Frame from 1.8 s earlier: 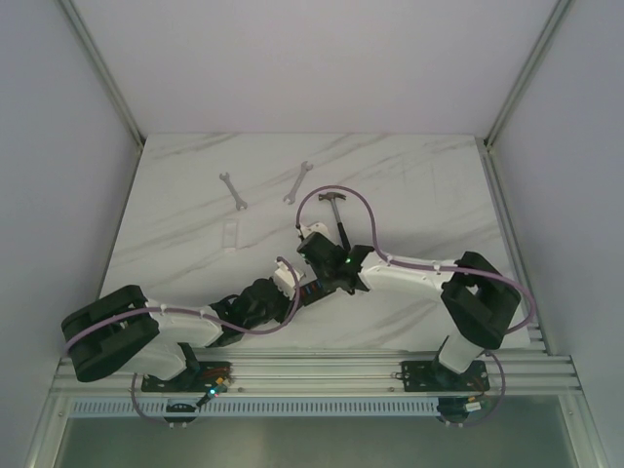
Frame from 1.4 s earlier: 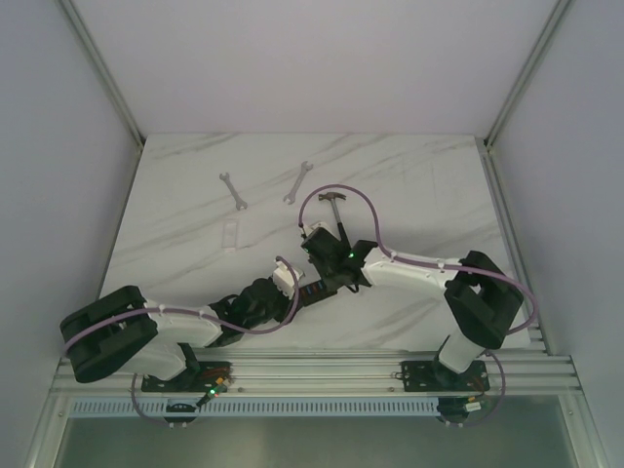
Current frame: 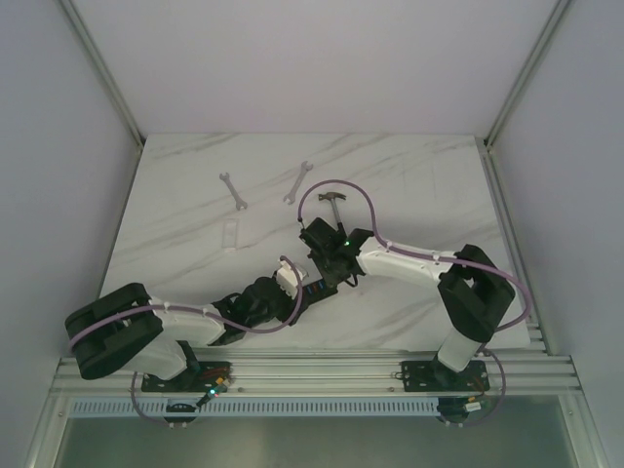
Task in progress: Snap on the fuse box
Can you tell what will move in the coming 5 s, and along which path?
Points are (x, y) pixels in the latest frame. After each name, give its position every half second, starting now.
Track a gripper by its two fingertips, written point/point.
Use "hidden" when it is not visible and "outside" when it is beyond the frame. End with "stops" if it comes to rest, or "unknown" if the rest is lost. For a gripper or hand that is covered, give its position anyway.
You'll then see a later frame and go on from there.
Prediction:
left gripper: (298, 289)/(307, 307) (298, 289)/(307, 307) (298, 289)/(307, 307) (298, 289)/(307, 307) (298, 289)/(307, 307) (298, 289)/(307, 307) (298, 289)/(307, 307) (298, 289)/(307, 307) (298, 289)/(307, 307) (299, 286)/(307, 305) (303, 272)/(303, 298)
right gripper: (329, 284)/(334, 281) (328, 283)/(333, 280) (328, 281)/(333, 279) (328, 281)/(333, 279) (328, 280)/(333, 278) (328, 279)/(333, 276) (328, 279)/(333, 276) (328, 278)/(333, 276) (327, 281)/(332, 278) (343, 271)/(350, 268) (356, 269)/(365, 269)

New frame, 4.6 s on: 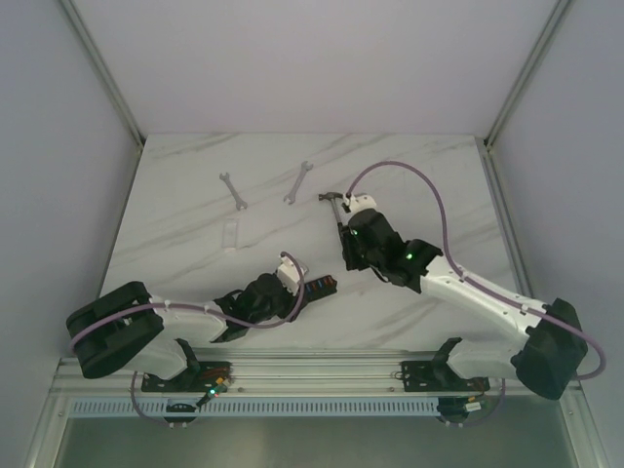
black fuse box base: (318, 289) (316, 280) (316, 280) (323, 282) (329, 284) (337, 286) stops
left gripper: (299, 286)/(307, 304) (304, 267)/(301, 296) (306, 261)/(305, 295) (311, 262)/(313, 296) (316, 262)/(321, 297) (315, 257)/(321, 294) (220, 228)/(264, 245) (202, 219)/(247, 228) (218, 234)/(241, 233) (251, 240)/(273, 237) (305, 264)/(326, 262)
right gripper: (347, 268)/(355, 266) (359, 269)/(368, 270) (342, 277)/(351, 278) (343, 276)/(351, 277) (343, 276)/(352, 277) (349, 271)/(358, 271) (347, 273)/(361, 275) (346, 274)/(361, 276) (344, 276)/(361, 277) (352, 277)/(369, 278) (362, 290)/(379, 292)

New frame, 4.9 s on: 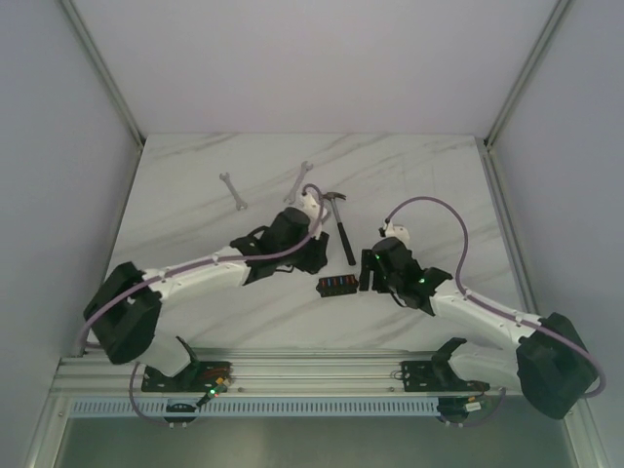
black fuse box base: (337, 286) (336, 284) (328, 278) stops
left gripper: (303, 263)/(325, 261) (312, 270)/(334, 267) (311, 268)/(333, 269) (311, 267)/(332, 270) (311, 268)/(333, 271) (311, 269)/(333, 272) (311, 269)/(333, 272) (310, 271)/(331, 274) (309, 272)/(331, 275) (311, 273)/(335, 276) (311, 273)/(336, 277)
right gripper: (363, 290)/(380, 292) (356, 293)/(372, 292) (360, 276)/(391, 272) (367, 261)/(413, 255) (376, 260)/(429, 255) (376, 261)/(428, 255) (374, 262)/(427, 255) (373, 263)/(426, 256) stops

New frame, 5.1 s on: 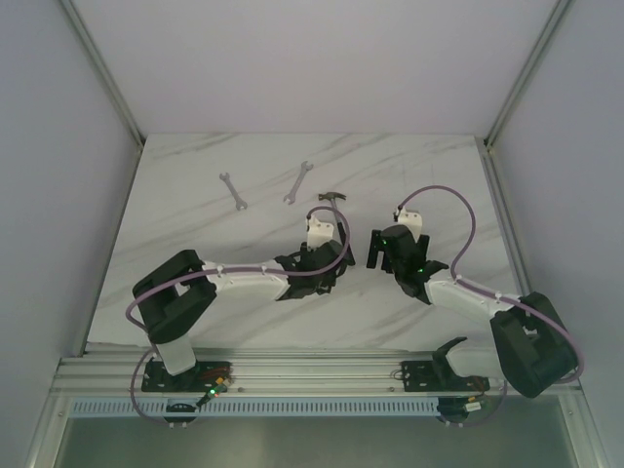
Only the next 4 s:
left gripper: (310, 273)/(335, 277) (302, 284)/(334, 291) (305, 273)/(312, 292) (314, 270)/(317, 289) (305, 258)/(310, 282) (247, 229)/(269, 255) (146, 247)/(205, 238) (155, 235)/(209, 229) (161, 228)/(212, 223)
right gripper: (371, 267)/(421, 258) (358, 266)/(382, 268) (335, 278)/(357, 282) (332, 277)/(348, 282) (337, 268)/(359, 271) (384, 243)/(434, 242) (421, 243)/(467, 262) (420, 244)/(470, 257) (419, 245)/(471, 254)

